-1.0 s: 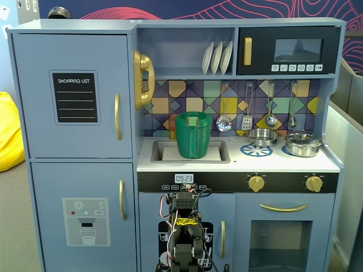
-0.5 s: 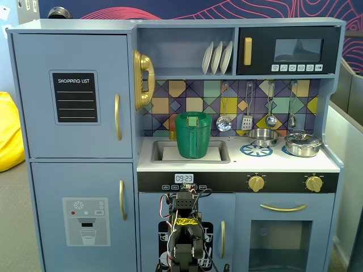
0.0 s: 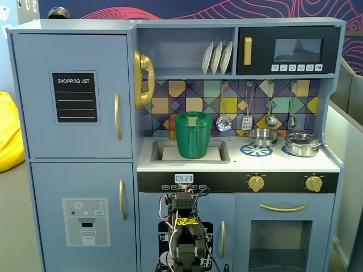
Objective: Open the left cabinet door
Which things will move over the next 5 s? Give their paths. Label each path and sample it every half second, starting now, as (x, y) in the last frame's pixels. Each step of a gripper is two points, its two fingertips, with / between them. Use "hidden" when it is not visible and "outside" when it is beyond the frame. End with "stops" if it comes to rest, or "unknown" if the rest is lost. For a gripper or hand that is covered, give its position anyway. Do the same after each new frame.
gripper: (188, 244)/(188, 244) (165, 195)/(164, 196) (150, 157)/(149, 157) (136, 134)/(135, 134) (121, 118)/(120, 118) (116, 115)/(113, 116) (106, 116)/(102, 117) (99, 120)/(96, 122) (128, 127)/(124, 129) (140, 128)/(136, 130) (127, 128)/(123, 129)

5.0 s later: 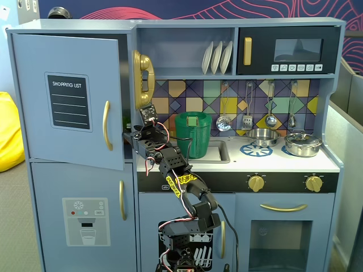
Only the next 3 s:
blue cabinet door with shopping list: (70, 101) (62, 105) (59, 106) stops
gripper: (127, 128)/(123, 129) (109, 131)/(106, 133) (111, 134)/(107, 137) (170, 167)/(165, 169) (192, 215)/(187, 215) (194, 244)/(189, 243) unknown

